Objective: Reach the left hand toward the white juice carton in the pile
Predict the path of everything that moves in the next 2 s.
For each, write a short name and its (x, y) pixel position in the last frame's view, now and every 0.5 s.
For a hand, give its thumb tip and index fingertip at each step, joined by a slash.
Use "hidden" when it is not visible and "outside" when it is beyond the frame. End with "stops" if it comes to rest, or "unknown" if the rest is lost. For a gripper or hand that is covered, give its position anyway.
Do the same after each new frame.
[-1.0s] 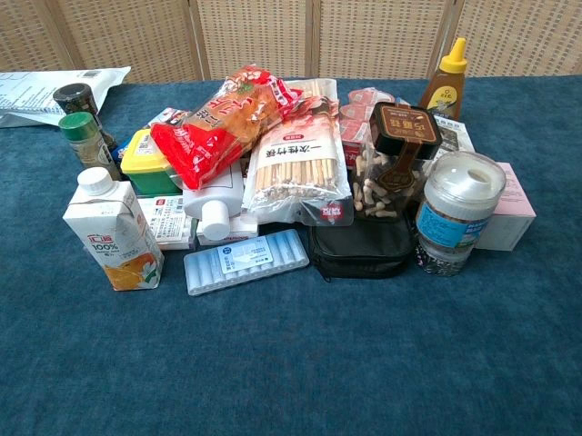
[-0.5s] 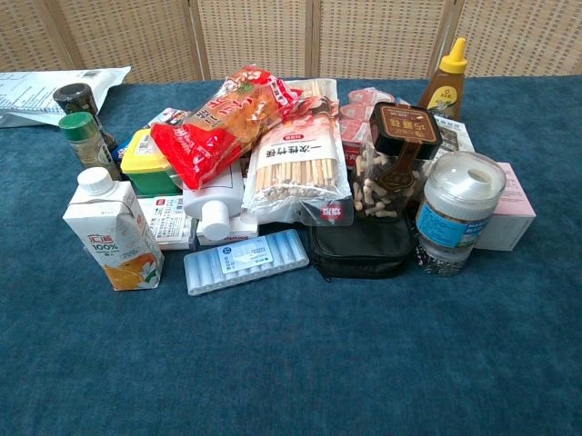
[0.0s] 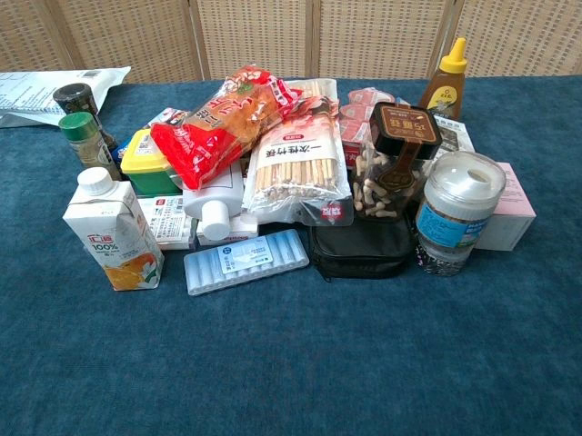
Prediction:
white juice carton: (116, 233) (116, 233) (117, 227) (122, 206) hidden
left robot hand: outside (16, 235)/(47, 133) (90, 261)/(126, 167) (124, 213)/(136, 160) outside

